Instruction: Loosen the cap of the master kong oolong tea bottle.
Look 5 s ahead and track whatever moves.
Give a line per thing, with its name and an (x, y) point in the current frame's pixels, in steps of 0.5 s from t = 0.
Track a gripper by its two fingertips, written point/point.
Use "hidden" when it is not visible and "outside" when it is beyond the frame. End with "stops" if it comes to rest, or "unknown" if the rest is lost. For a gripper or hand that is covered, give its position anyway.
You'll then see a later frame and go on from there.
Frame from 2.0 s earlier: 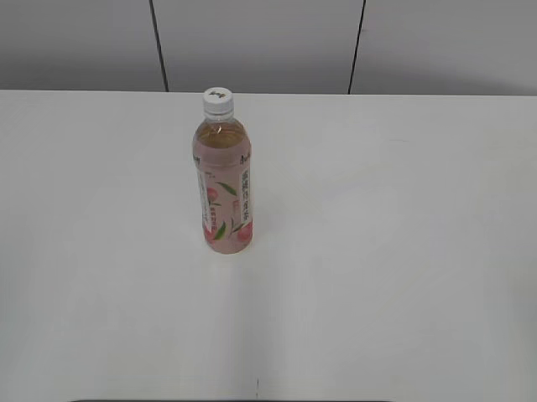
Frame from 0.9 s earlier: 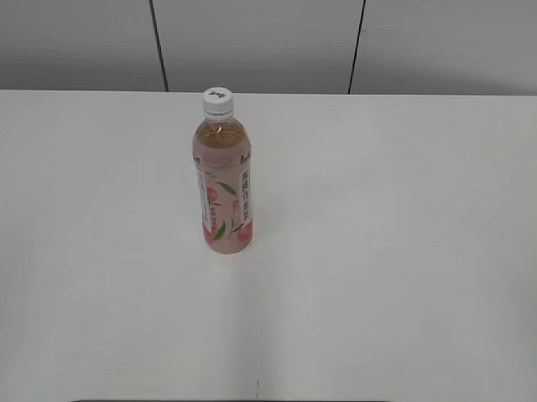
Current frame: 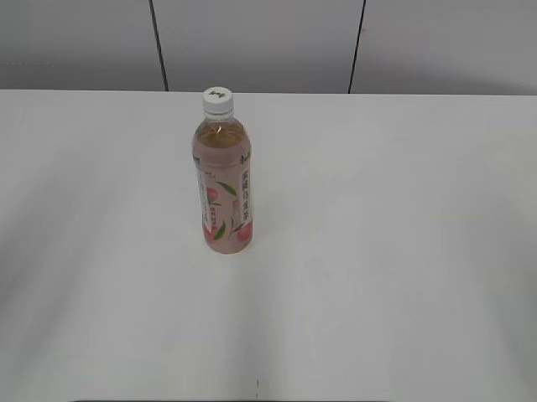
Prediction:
pink oolong tea bottle: (224, 178) (224, 178) (224, 178) (224, 178) (224, 178) (224, 178) (224, 178) (224, 178) (225, 179) (233, 183) (237, 187)
white bottle cap: (218, 100) (218, 100) (218, 100) (218, 100) (218, 100) (218, 100) (218, 100) (218, 100) (219, 101) (233, 111) (241, 116)
robot's left gripper: outside outside outside outside (42, 141)/(80, 174) (135, 176)/(163, 204) (172, 202)/(206, 230) (196, 168)/(231, 195) (224, 147)/(257, 172) (245, 156)/(267, 178) (251, 161)/(271, 186)
robot's right gripper: outside outside outside outside outside outside outside outside outside (524, 149)/outside (398, 90)/(412, 58)

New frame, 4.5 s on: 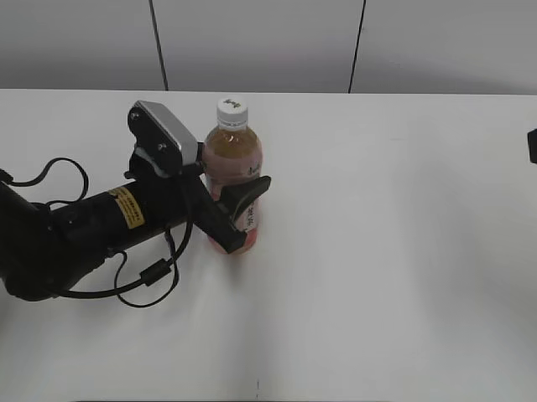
pink oolong tea bottle: (233, 183) (237, 187) (240, 191) (243, 193) (243, 193) (243, 194) (244, 195) (245, 196) (245, 197) (237, 193) (238, 193)
white bottle cap: (232, 111) (240, 116) (248, 121) (253, 125) (253, 125) (254, 126) (257, 128) (260, 131) (263, 133) (258, 125) (260, 124)
robot's left gripper: (244, 155)/(266, 177) (251, 161)/(271, 186) (258, 167)/(276, 195) (258, 167)/(276, 195) (258, 167)/(276, 195) (258, 167)/(277, 195) (259, 168)/(277, 196) (261, 169)/(279, 197) (261, 169)/(279, 197) (256, 165)/(275, 191) (257, 165)/(276, 192)
robot's right gripper: (527, 152)/outside (405, 91)/(420, 59) (290, 74)/(310, 48) (243, 99)/(285, 109) (231, 97)/(271, 119) (242, 116)/(280, 135) (246, 118)/(273, 131) (250, 128)/(276, 130) (266, 134)/(277, 120) (265, 123)/(263, 103) (274, 133)/(255, 114)

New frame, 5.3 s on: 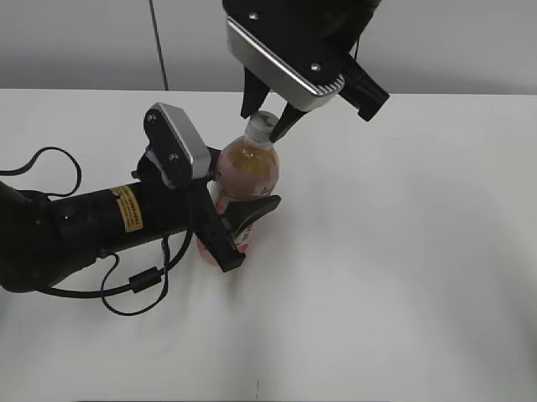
robot's right gripper: (276, 133)/(253, 116) (280, 128)/(255, 116) (278, 106)/(261, 97) (292, 73)/(265, 49) (231, 15)/outside (234, 52)/(295, 70) (213, 86)/(271, 109) (234, 96)/(291, 113) (245, 120)/(295, 133) (254, 122)/(282, 129) (260, 132)/(276, 121)

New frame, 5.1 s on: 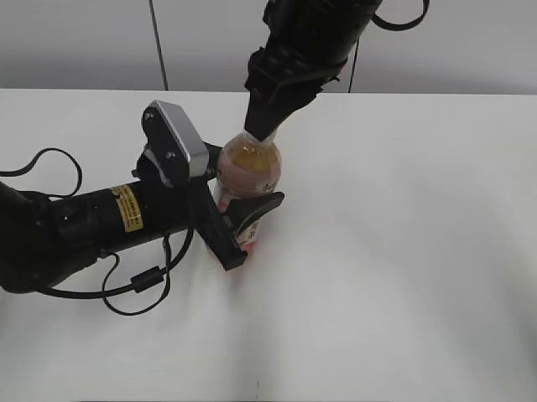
pink oolong tea bottle: (243, 189) (238, 183) (242, 188) (244, 190) (239, 176) (227, 167) (222, 174) (222, 178) (221, 180) stops
white bottle cap: (262, 125) (250, 112) (263, 118) (292, 81) (336, 66) (358, 114) (370, 191) (369, 233) (368, 239) stops
robot's left gripper: (260, 162)/(279, 189) (256, 158)/(275, 184) (259, 163)/(278, 191) (262, 163)/(280, 191) (251, 146)/(273, 167) (234, 134)/(258, 150) (231, 148)/(255, 164) (231, 148)/(255, 163) (231, 150)/(255, 167) (224, 150)/(257, 173) (207, 186)/(240, 209)
robot's right gripper: (260, 129)/(272, 115) (260, 123)/(255, 101) (281, 125)/(262, 105) (311, 91)/(293, 69) (339, 82)/(341, 66) (357, 132)/(371, 123) (365, 203)/(378, 194) (360, 243)/(376, 233) (353, 247)/(380, 231) (351, 247)/(378, 231) (349, 247)/(376, 232)

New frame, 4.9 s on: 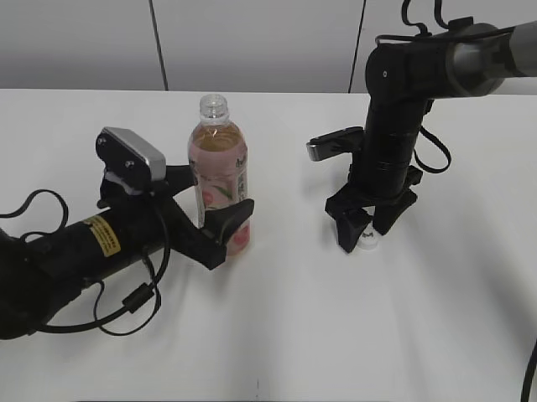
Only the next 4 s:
robot's left gripper: (213, 176)/(246, 199) (182, 182)/(218, 203) (175, 185)/(209, 213) (101, 127)/(144, 154) outside outside stops
robot's right gripper: (349, 247)/(376, 232) (349, 227)/(377, 212) (350, 179)/(386, 170) (386, 174)/(427, 166) (454, 200)/(501, 188) outside outside stops

